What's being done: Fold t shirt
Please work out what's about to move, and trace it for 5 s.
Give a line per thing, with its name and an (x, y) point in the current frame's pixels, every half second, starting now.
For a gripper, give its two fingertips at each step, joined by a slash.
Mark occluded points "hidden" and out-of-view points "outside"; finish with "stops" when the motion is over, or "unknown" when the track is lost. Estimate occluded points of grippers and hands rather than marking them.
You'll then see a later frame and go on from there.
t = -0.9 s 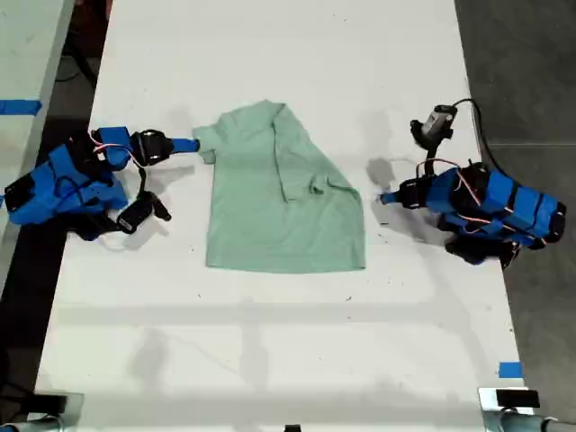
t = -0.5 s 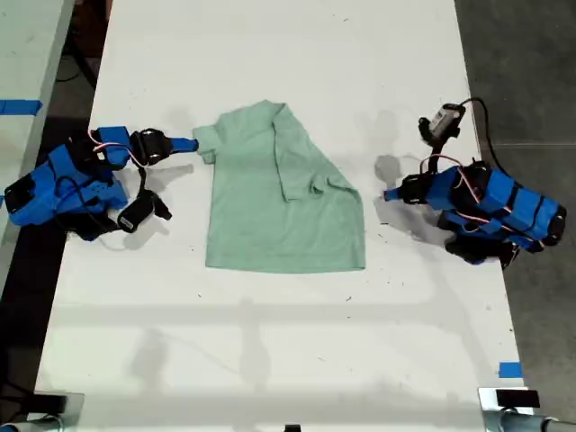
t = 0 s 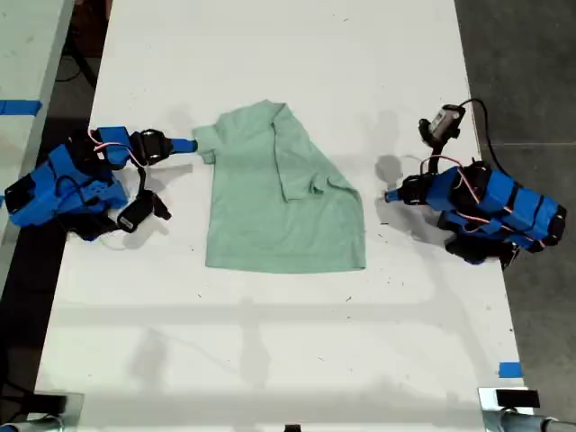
robot's left gripper: (196, 152)/(196, 152) (185, 121)/(201, 121) (192, 130)/(195, 131) (246, 127)/(246, 127) (261, 158)/(278, 164) (211, 150)/(211, 150) (198, 160)/(198, 160) (195, 160)/(195, 160) (193, 165)/(194, 163) stops

